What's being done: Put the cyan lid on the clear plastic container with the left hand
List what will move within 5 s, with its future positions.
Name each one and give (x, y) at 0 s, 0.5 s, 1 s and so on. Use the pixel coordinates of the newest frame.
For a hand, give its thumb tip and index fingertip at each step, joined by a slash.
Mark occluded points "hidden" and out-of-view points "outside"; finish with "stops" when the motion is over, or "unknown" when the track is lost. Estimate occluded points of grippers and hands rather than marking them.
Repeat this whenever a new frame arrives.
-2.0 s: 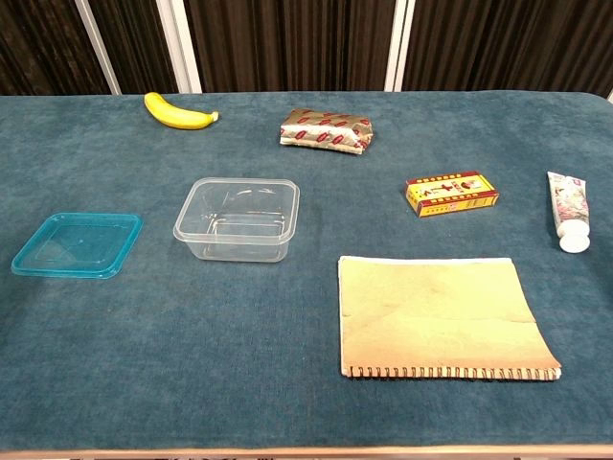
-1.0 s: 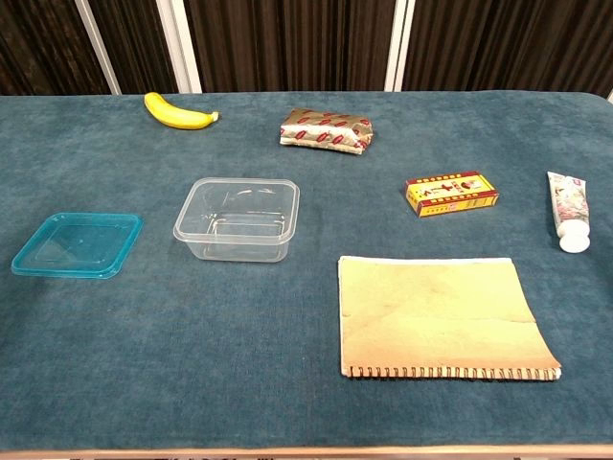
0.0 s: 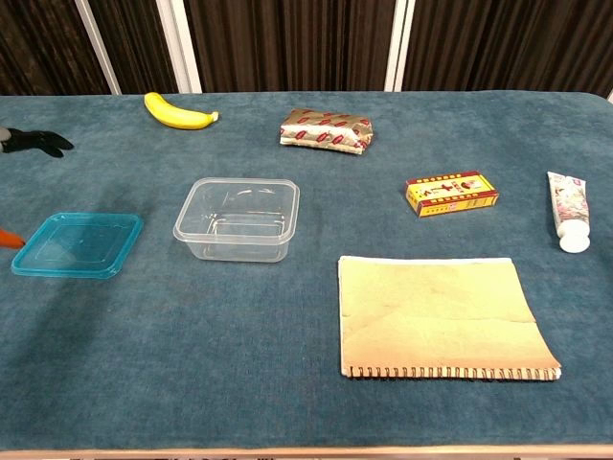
cyan plastic lid: (79, 244) (79, 244) (79, 244) (79, 244) (79, 244) (79, 245) (78, 243) (79, 226) (95, 175) (166, 151) (221, 174)
left hand: (24, 244)/(73, 148) (52, 264)/(101, 174) (59, 276)/(111, 189) (61, 282)/(115, 196) (64, 284)/(119, 201) (65, 285)/(122, 202) (65, 284)/(123, 199) (65, 267)/(119, 180) (81, 217)/(133, 124) (152, 193)/(204, 98) (208, 215)/(260, 124)

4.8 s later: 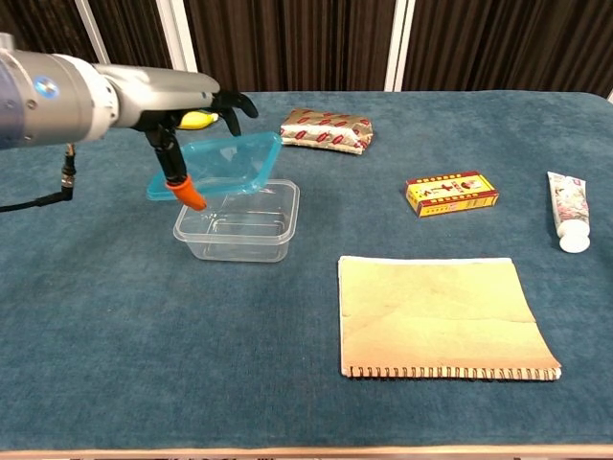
cyan plastic lid: (216, 167) (227, 184) (234, 196) (237, 203) (238, 206) (237, 206) (239, 202) (241, 204) (239, 205) (236, 206) (233, 207)
left hand: (203, 208)/(256, 116) (216, 225)/(266, 136) (225, 236)/(273, 149) (228, 242)/(278, 156) (230, 246)/(279, 161) (229, 247)/(278, 161) (232, 243)/(278, 157) (232, 244)/(276, 159) (230, 246)/(273, 159) (227, 246)/(270, 159) (224, 247)/(267, 159)

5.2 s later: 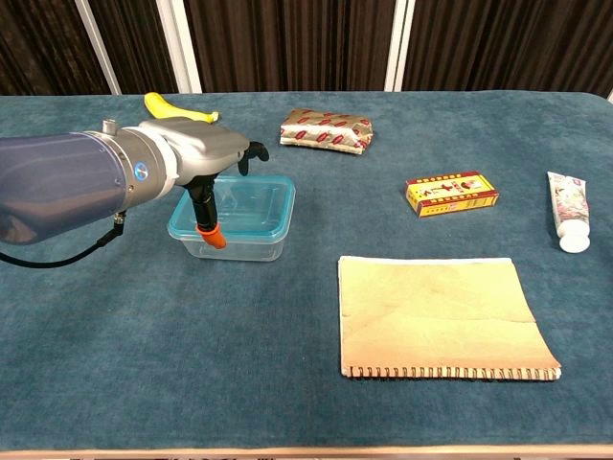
left hand: (223, 247)/(265, 160) (221, 248)/(265, 161) (221, 248)/(269, 161) (233, 211)/(275, 142) (250, 166)/(255, 164) (252, 170)/(255, 171) (265, 182)/(266, 184) (278, 188)/(279, 189) (279, 191)/(280, 192) (280, 196)/(280, 198) (269, 192)/(270, 194)

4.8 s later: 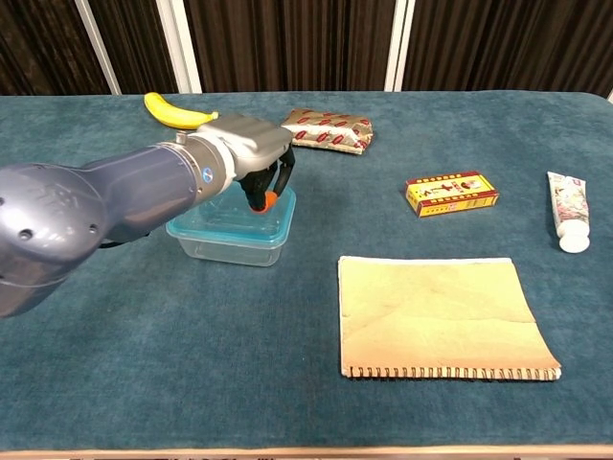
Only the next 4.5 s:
left hand: (275, 195)/(276, 197) (261, 188)/(262, 190) (262, 206)/(264, 208) (263, 224)/(265, 224) (264, 234)/(266, 235) (268, 240)/(270, 240) (267, 240)/(269, 240) (228, 187)/(240, 167) (191, 135)/(212, 94) outside

